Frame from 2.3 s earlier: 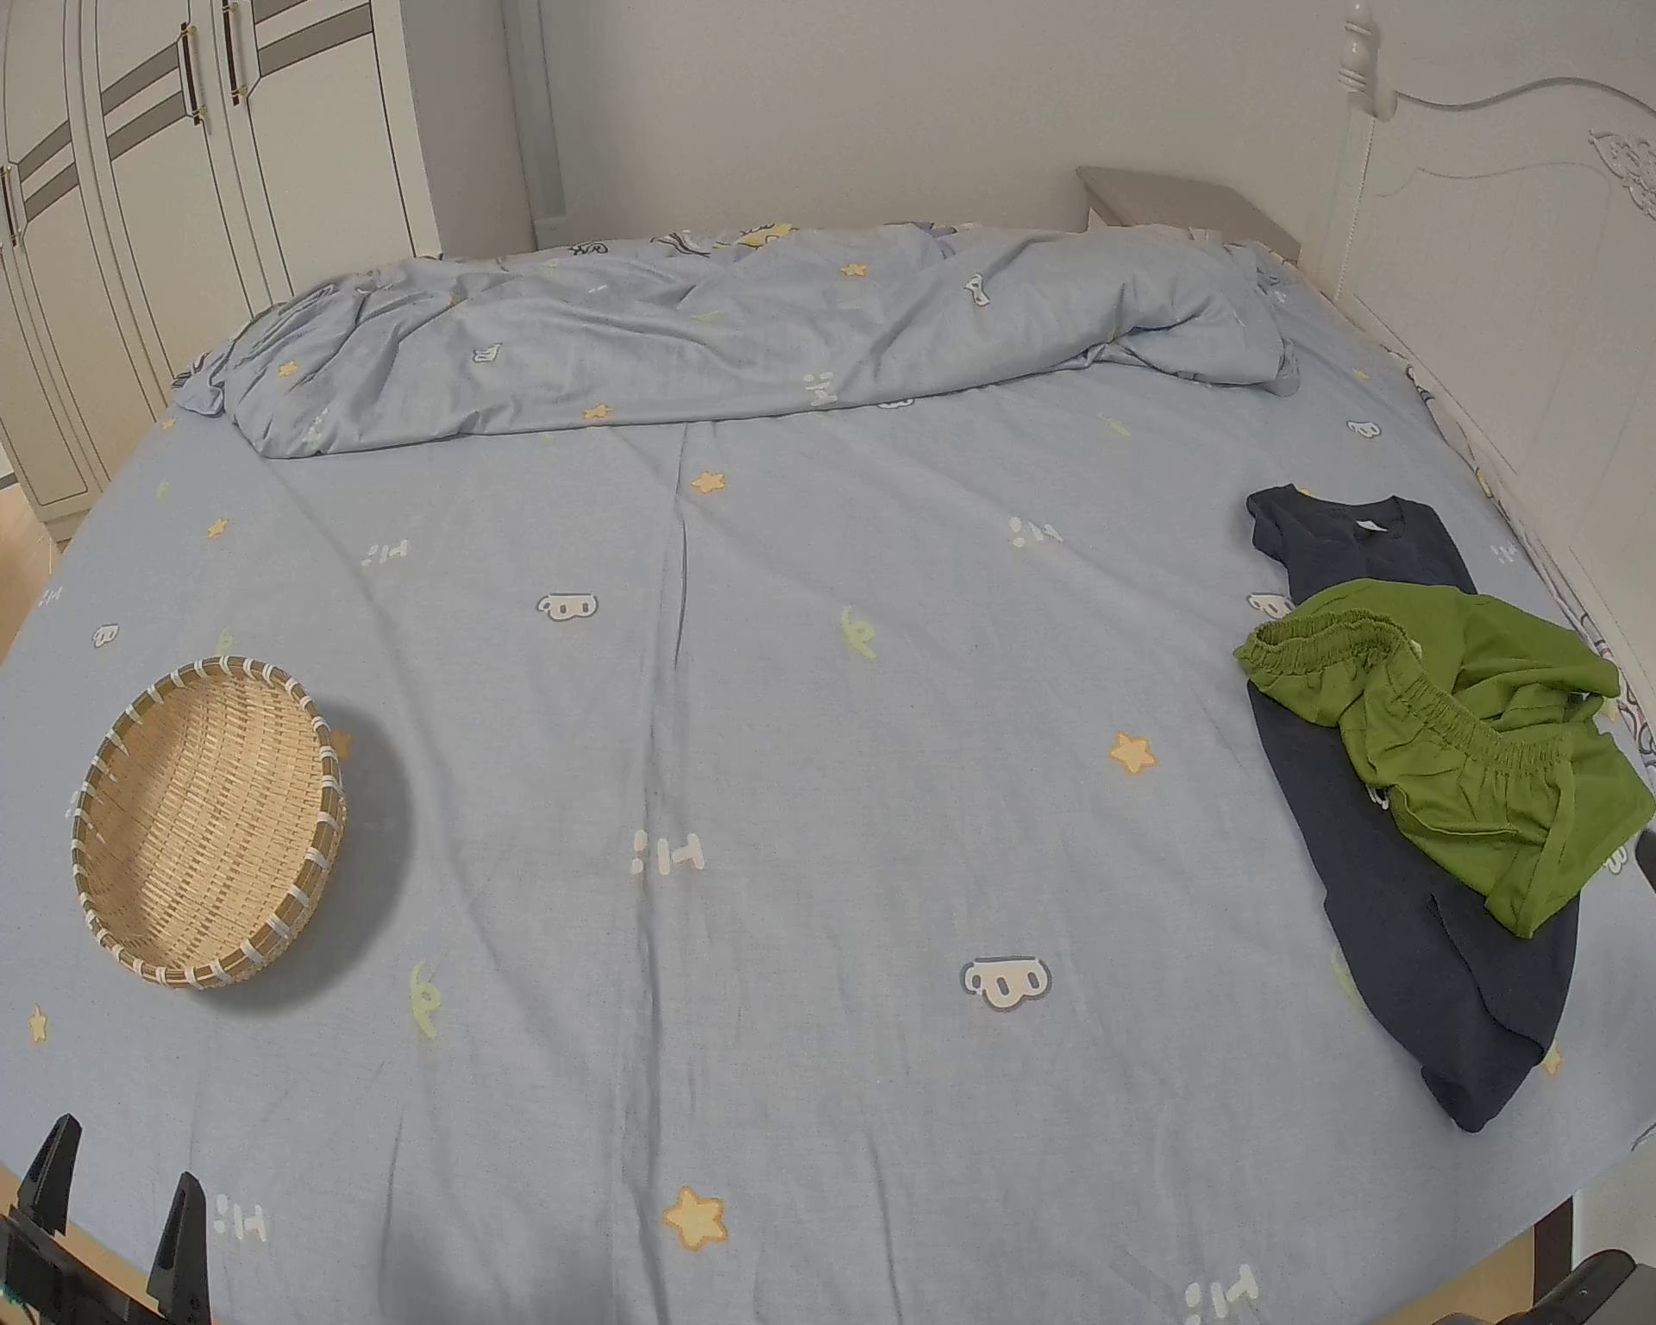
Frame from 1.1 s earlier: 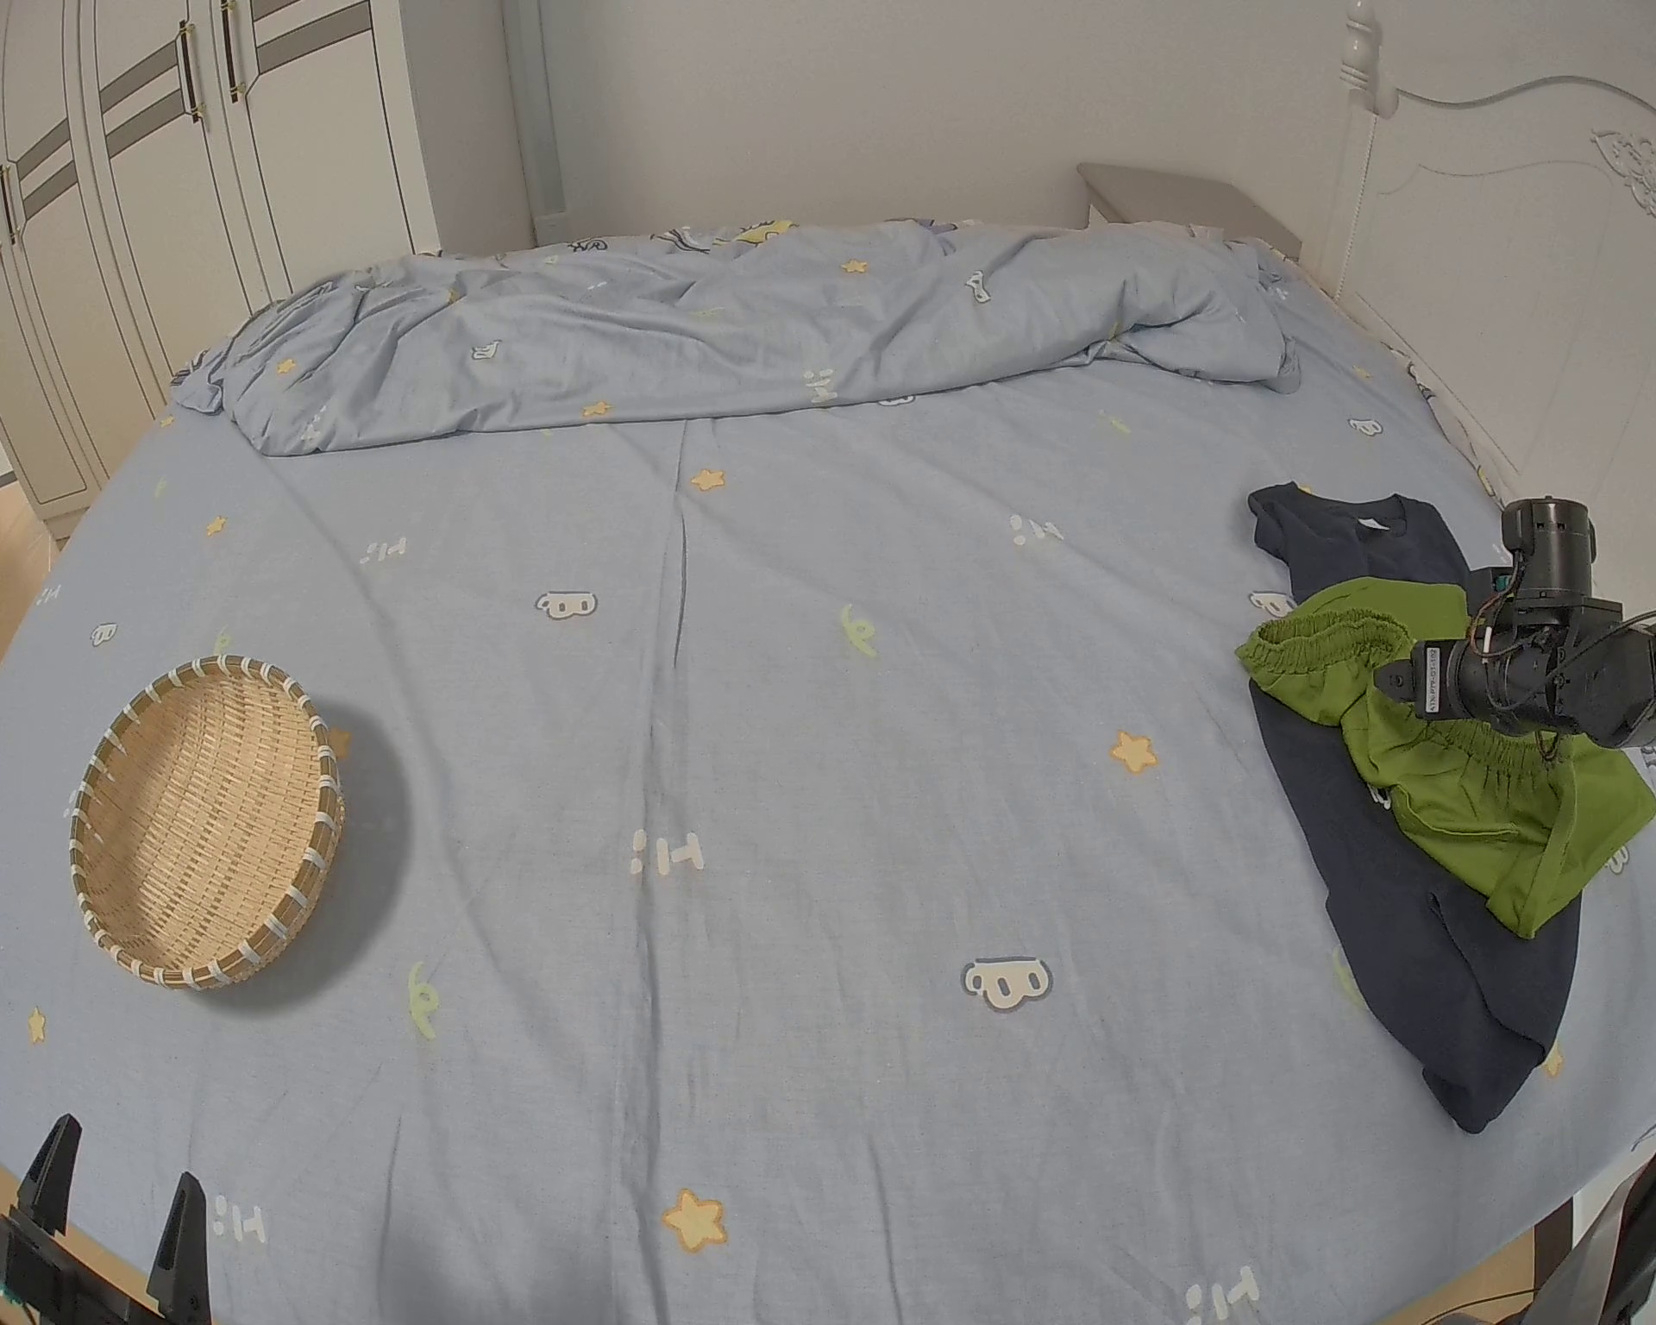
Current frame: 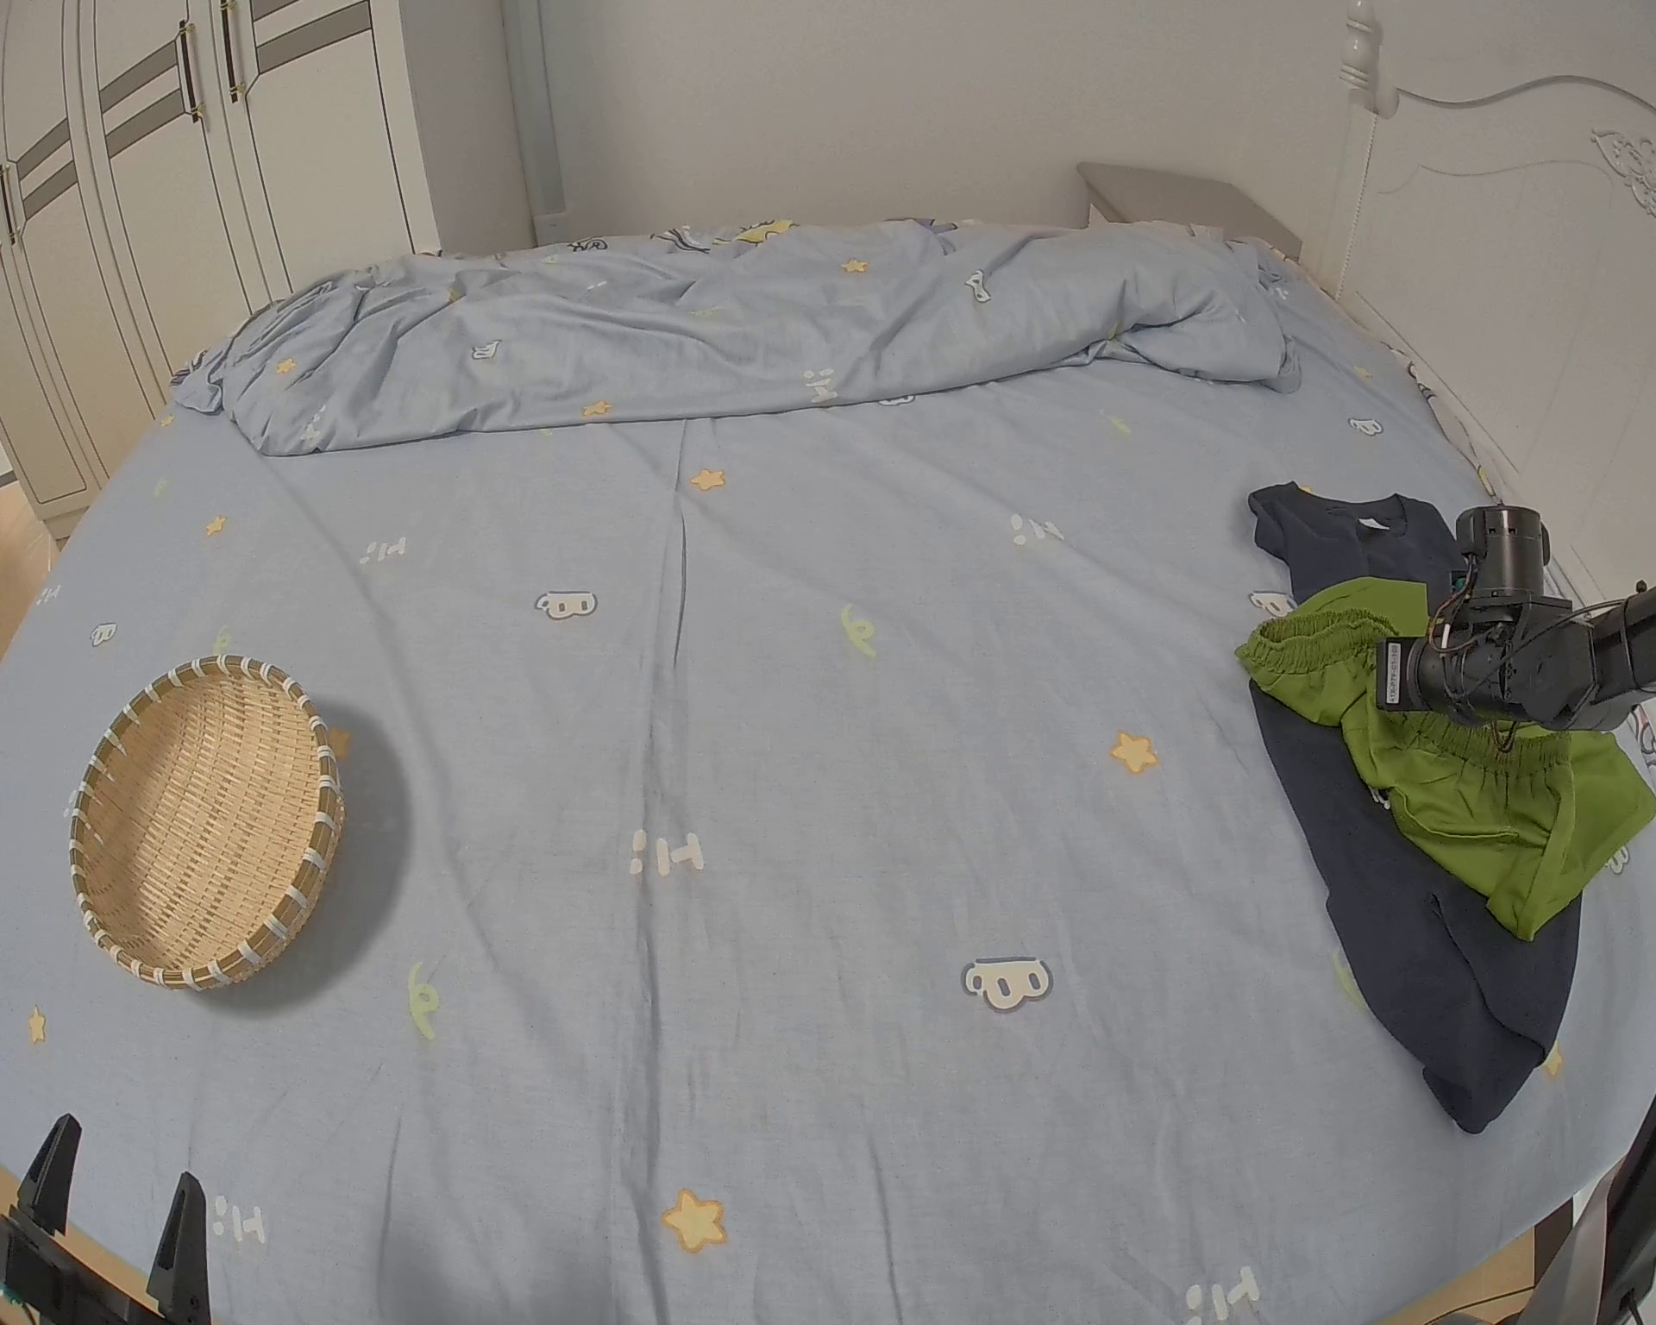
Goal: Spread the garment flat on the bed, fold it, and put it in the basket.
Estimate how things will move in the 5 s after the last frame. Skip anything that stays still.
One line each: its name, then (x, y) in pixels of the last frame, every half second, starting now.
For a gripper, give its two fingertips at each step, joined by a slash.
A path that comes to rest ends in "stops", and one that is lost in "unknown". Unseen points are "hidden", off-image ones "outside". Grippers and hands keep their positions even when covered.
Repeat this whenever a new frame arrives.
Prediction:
green drawstring shorts: (1454, 730) (1467, 719) (1330, 730) (1210, 796) (1090, 863) (994, 916) stops
robot's left gripper: (74, 1112)/(191, 1173) (75, 1112)/(191, 1173) (75, 1112)/(192, 1173) (74, 1112)/(191, 1173) (75, 1112)/(191, 1173) (75, 1112)/(192, 1173) (76, 1113)/(194, 1175) (49, 1090)/(163, 1152) (19, 960)/(65, 1043) (405, 1082)/(472, 1093) (566, 1123)/(675, 1135)
robot's right gripper: (1389, 672)/(1398, 672) (1394, 615)/(1403, 621) (1215, 541)/(1227, 548) (897, 550)/(915, 557) (696, 680)/(751, 688) (691, 814)/(851, 817) (1105, 777)/(1214, 808) (1195, 782)/(1291, 811) (1201, 794)/(1298, 823) (1206, 820)/(1302, 846) (1213, 830)/(1311, 849)

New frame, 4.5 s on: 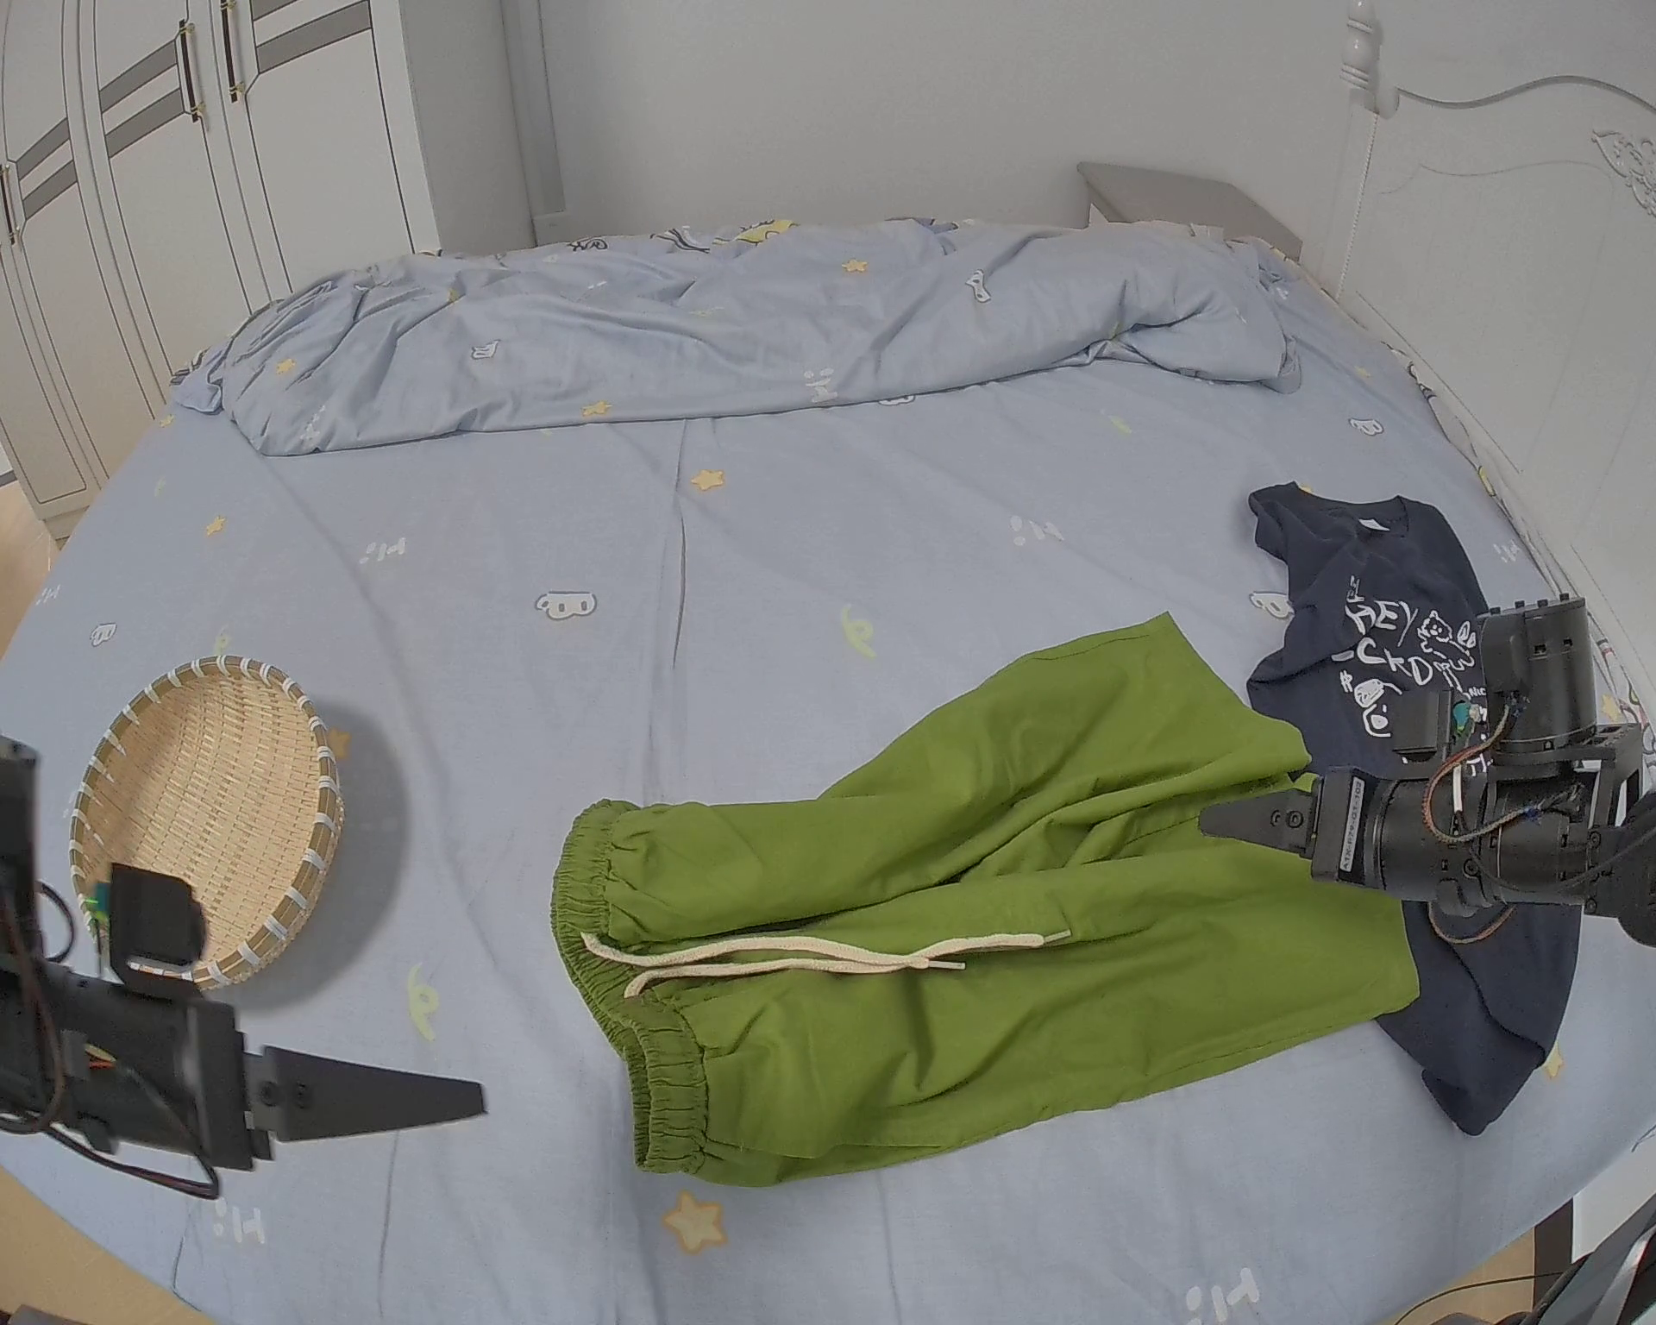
green drawstring shorts: (994, 916) (994, 916) (994, 916) (994, 916) (967, 924) (933, 930) (911, 932) stops
robot's left gripper: (405, 1082)/(472, 1093) (566, 1123)/(675, 1135) (634, 1111)/(753, 1124) (701, 1121)/(733, 1122) (612, 1114)/(624, 1111) (464, 1071)/(471, 1067) (458, 1067)/(465, 1062) stops
robot's right gripper: (1206, 820)/(1302, 846) (1213, 830)/(1311, 849) (1203, 855)/(1302, 868) (1205, 857)/(1303, 871) (1204, 872)/(1295, 888) (1323, 887)/(1356, 937) (1279, 1040)/(1318, 1066) (1237, 1066)/(1279, 1087) (1213, 1073)/(1255, 1086) (1228, 1088)/(1241, 1091) (1250, 1086)/(1253, 1087)

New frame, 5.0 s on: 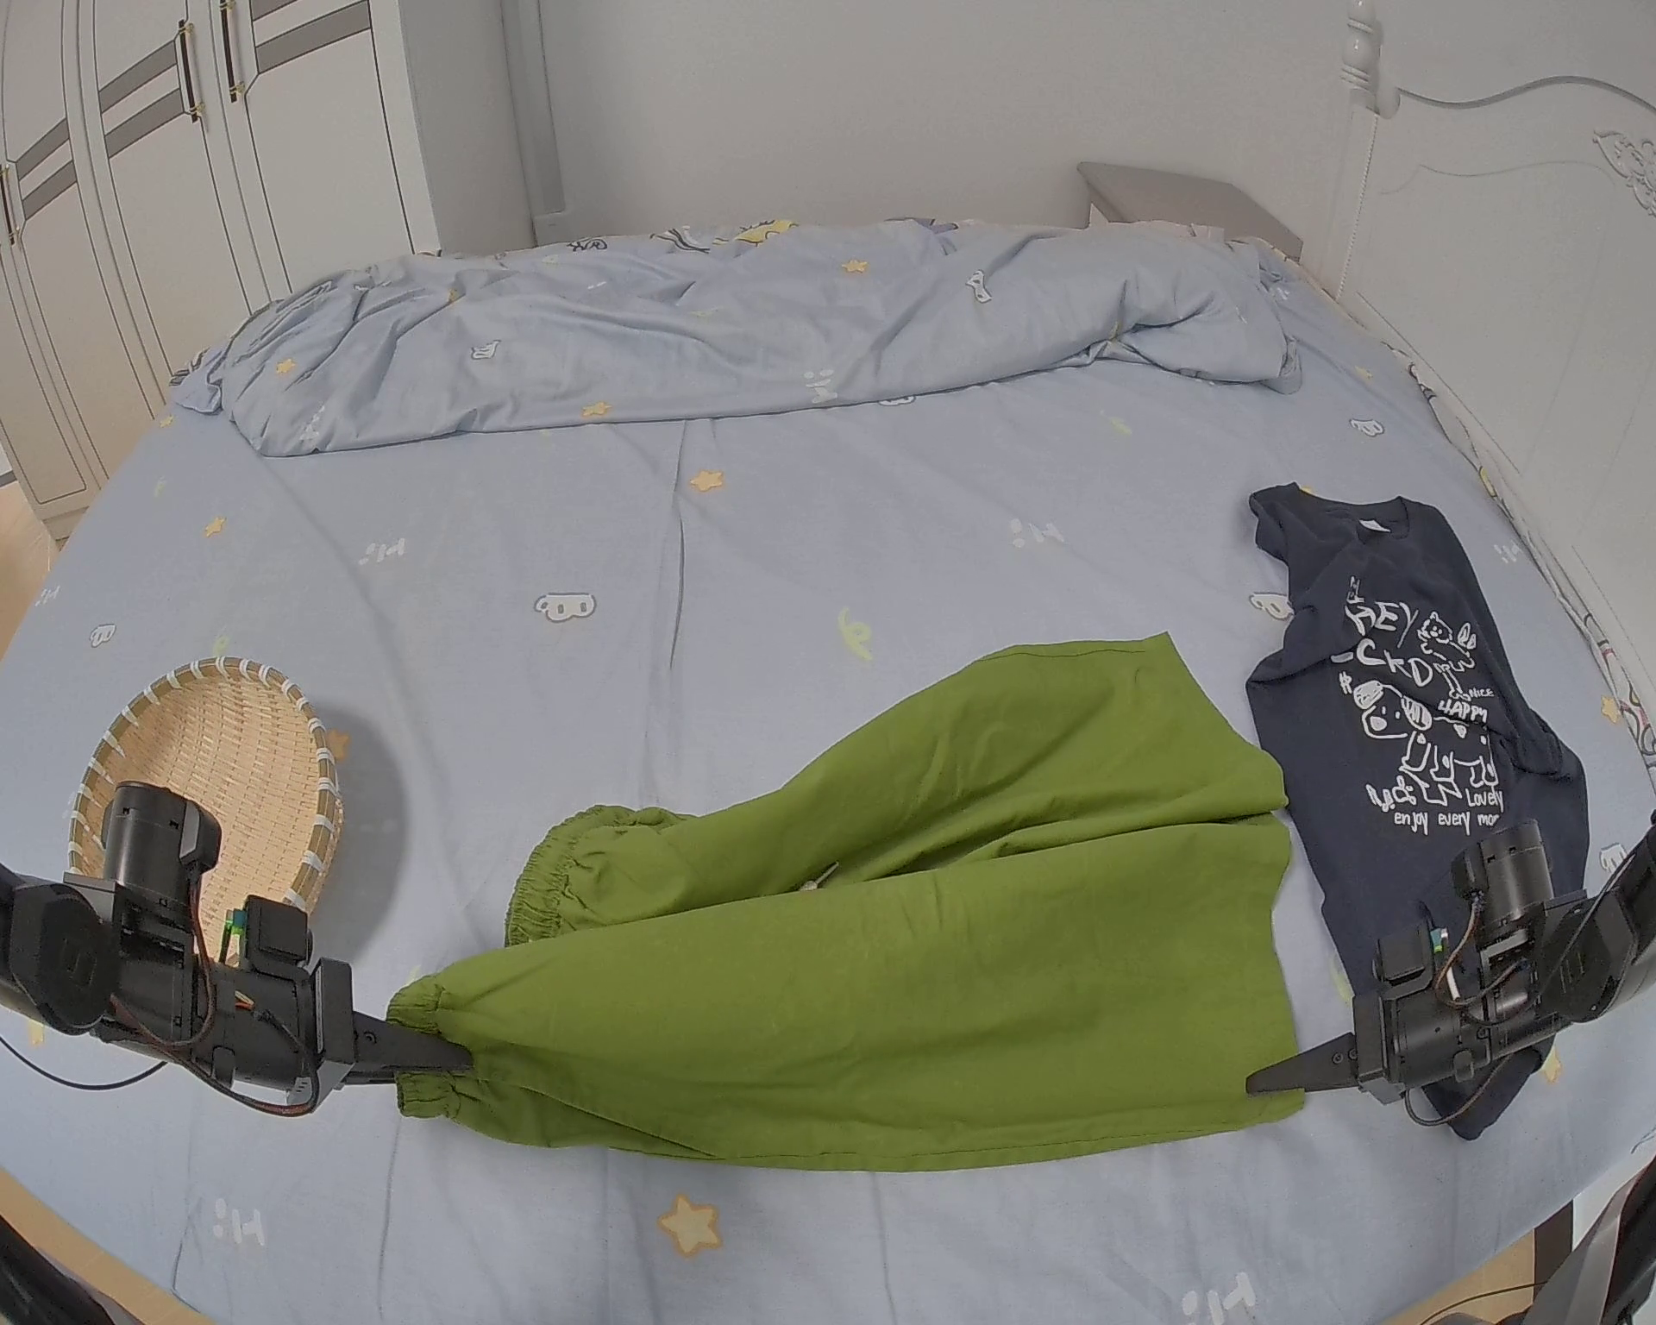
green drawstring shorts: (913, 934) (911, 989) (894, 1012) (878, 1036) stops
robot's left gripper: (459, 1058)/(466, 1053) (437, 1143)/(444, 1137) (431, 1217)/(438, 1213) (406, 1244)/(414, 1242) (416, 1263)/(425, 1262) (393, 1274)/(473, 1264) (349, 1211)/(424, 1194) (307, 935)/(387, 890) (454, 777)/(541, 713) (543, 853)/(634, 800) (578, 872)/(638, 839)
robot's right gripper: (1250, 1086)/(1253, 1087) (1314, 1121)/(1319, 1121) (1299, 1222)/(1304, 1221) (1282, 1241)/(1287, 1239) (1279, 1252)/(1284, 1250) (1240, 1267)/(1314, 1240) (1264, 1194)/(1333, 1177) (1304, 858)/(1364, 873) (1244, 765)/(1311, 785) (1245, 785)/(1312, 805) (1245, 792)/(1313, 811)

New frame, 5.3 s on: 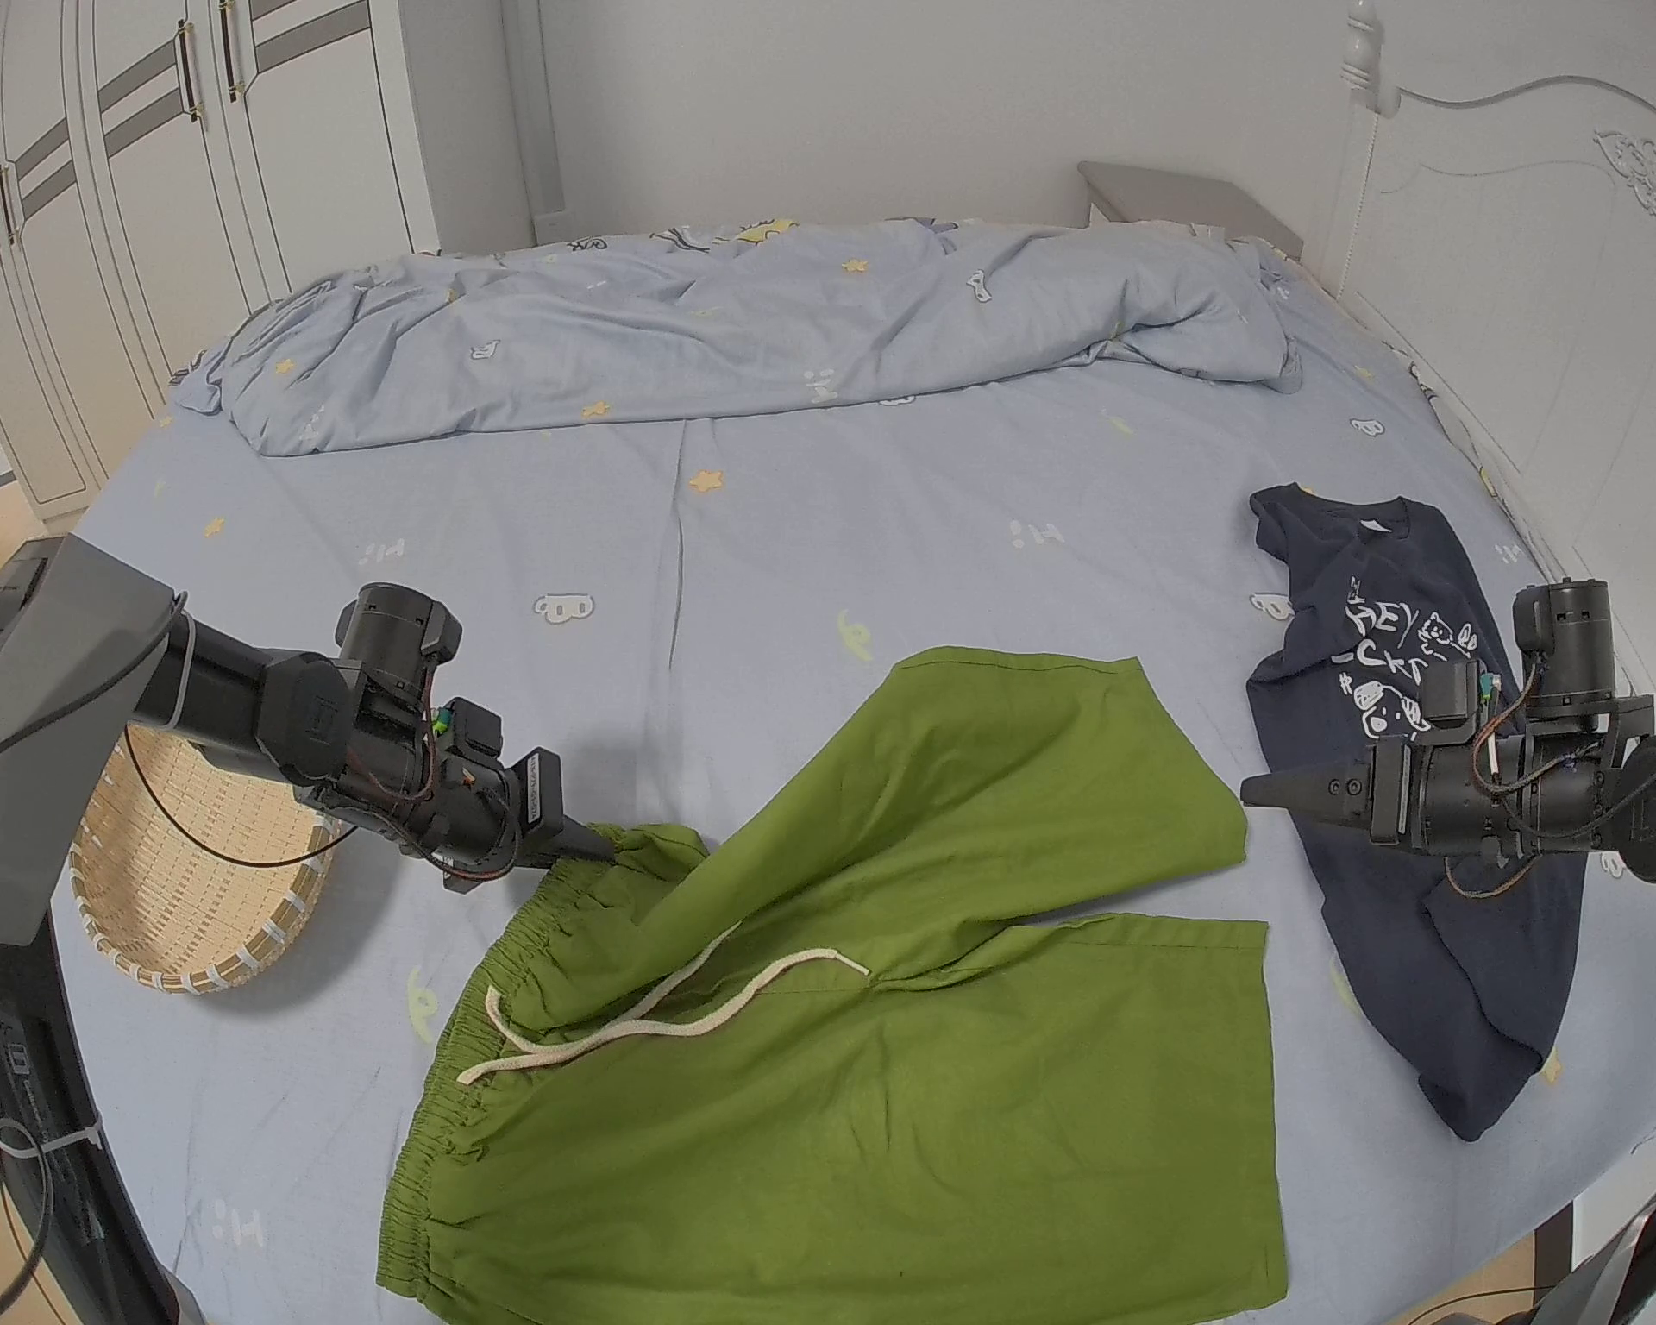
green drawstring shorts: (869, 1043) (845, 1021) (838, 1004) (838, 1007) (838, 1007) (838, 1007) (838, 1007) (838, 1007) (838, 1005) (841, 995) (849, 969)
robot's left gripper: (602, 853)/(611, 848) (541, 752)/(549, 747) (470, 690)/(478, 684) (480, 711)/(487, 705) (478, 719)/(486, 713) (471, 717)/(479, 711) (472, 717)/(480, 711) (472, 717)/(480, 712) (473, 718)/(481, 712) (472, 717)/(479, 711) (460, 702)/(468, 696)
robot's right gripper: (1247, 793)/(1314, 812) (1253, 787)/(1320, 807) (1245, 692)/(1312, 720) (1180, 685)/(1249, 710) (1111, 682)/(1175, 693) (1094, 702)/(1161, 710) (1106, 698)/(1173, 708) (1090, 707)/(1158, 714) (1110, 716)/(1139, 720) (1133, 710)/(1140, 711) (1184, 593)/(1190, 594)

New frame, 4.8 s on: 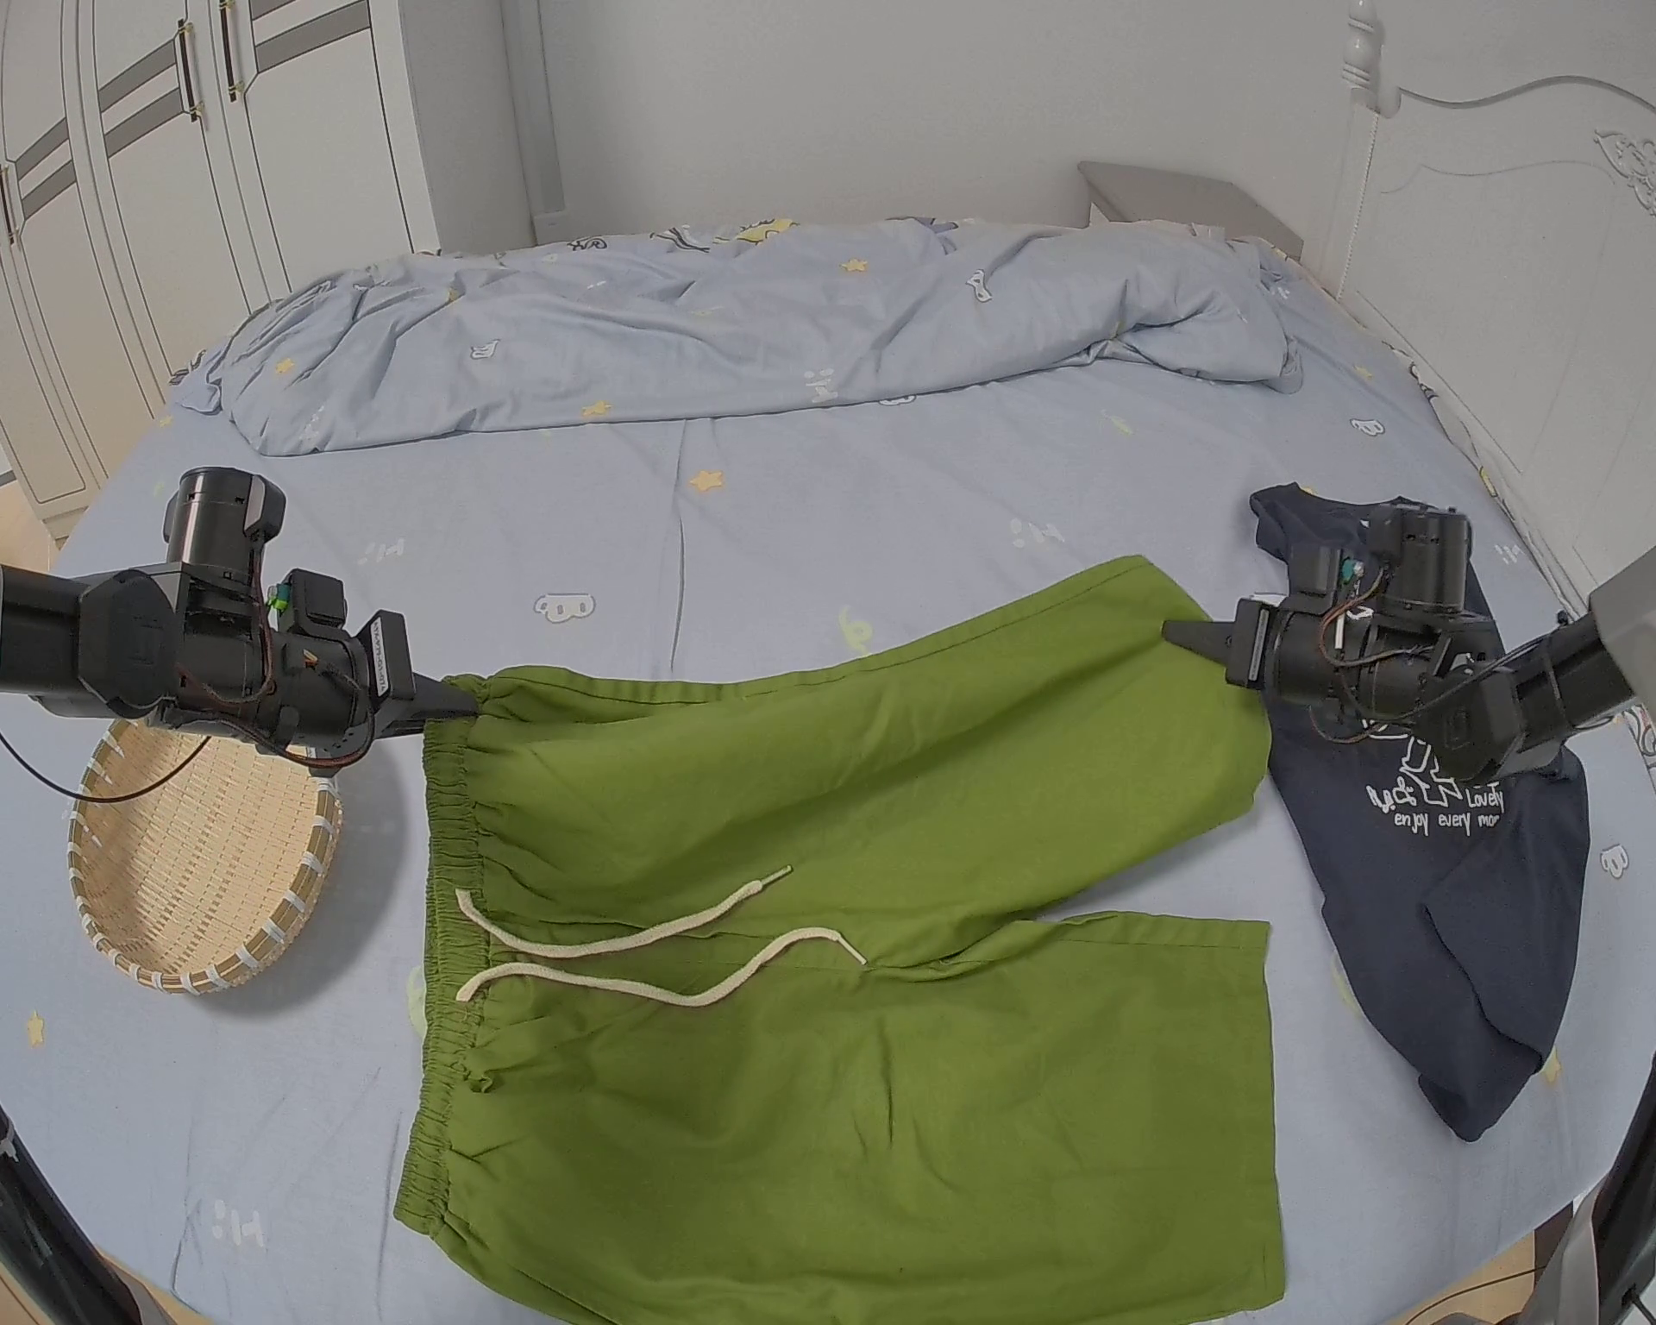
robot's left gripper: (464, 708)/(472, 702) (454, 696)/(462, 690) (454, 691)/(461, 685) (467, 689)/(475, 683) (465, 678)/(472, 673) (468, 682)/(475, 677) (480, 688)/(487, 683) (485, 691)/(492, 687) (459, 710)/(533, 661) (448, 700)/(529, 648) (494, 761)/(582, 714)
robot's right gripper: (1167, 631)/(1174, 632) (1196, 598)/(1203, 599) (1268, 594)/(1275, 596) (1211, 640)/(1219, 642) (1180, 640)/(1188, 641) (1148, 651)/(1155, 651) (1129, 685)/(1136, 686) (1130, 686)/(1139, 687) (1095, 684)/(1174, 690) (1202, 639)/(1278, 665) (1190, 744)/(1252, 763)

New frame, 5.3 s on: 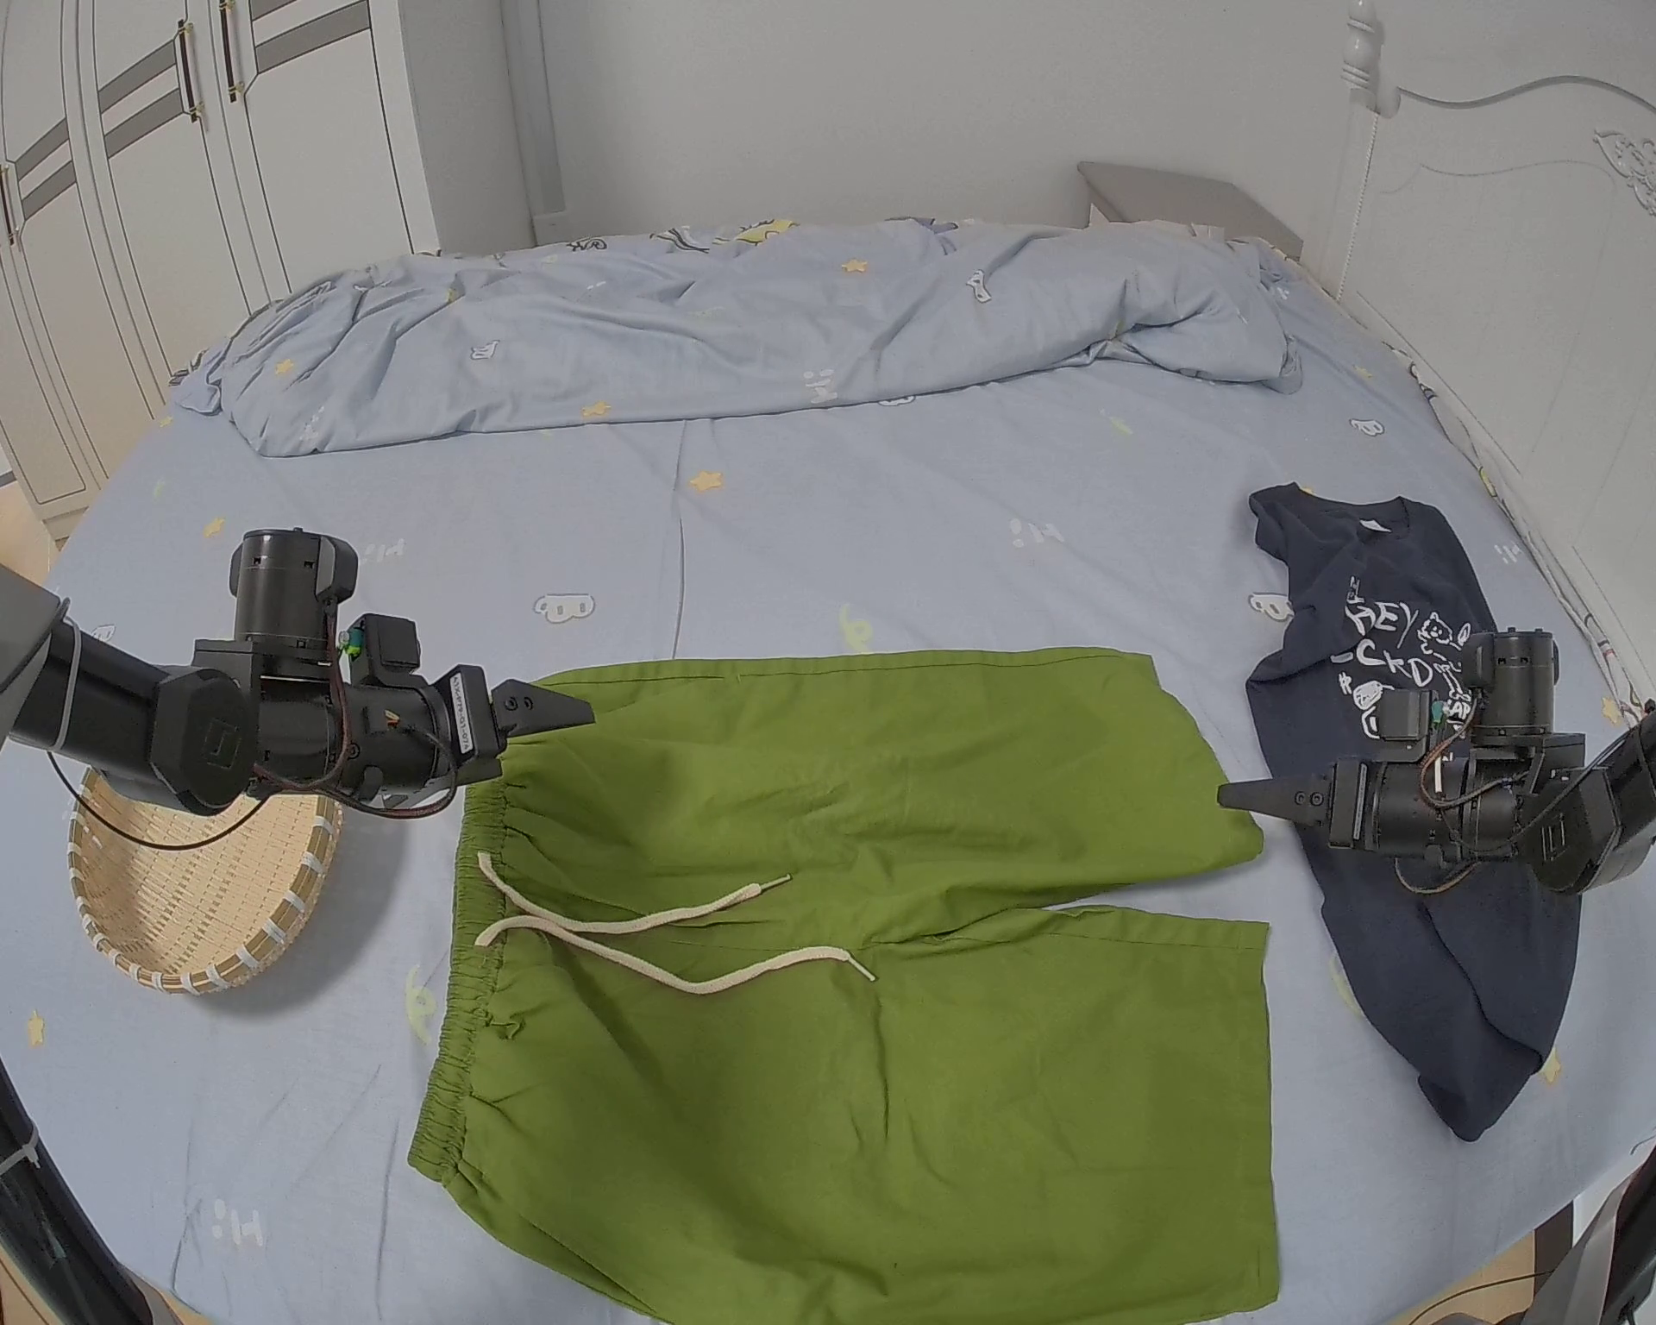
robot's left gripper: (499, 757)/(588, 711) (500, 755)/(589, 710) (500, 755)/(588, 709) (496, 751)/(585, 705) (496, 750)/(583, 703) (490, 746)/(578, 698) (479, 740)/(566, 691) (466, 734)/(551, 684) (464, 736)/(549, 686) (458, 733)/(541, 682) (449, 728)/(532, 677)
robot's right gripper: (1221, 795)/(1277, 807) (1200, 827)/(1252, 825) (1165, 833)/(1218, 830) (1150, 846)/(1204, 840) (1193, 888)/(1246, 888) (1249, 802)/(1300, 822) (1195, 699)/(1248, 725) (1089, 742)/(1145, 763) (1094, 749)/(1149, 774) (1130, 594)/(1181, 630) (1128, 629)/(1178, 662)

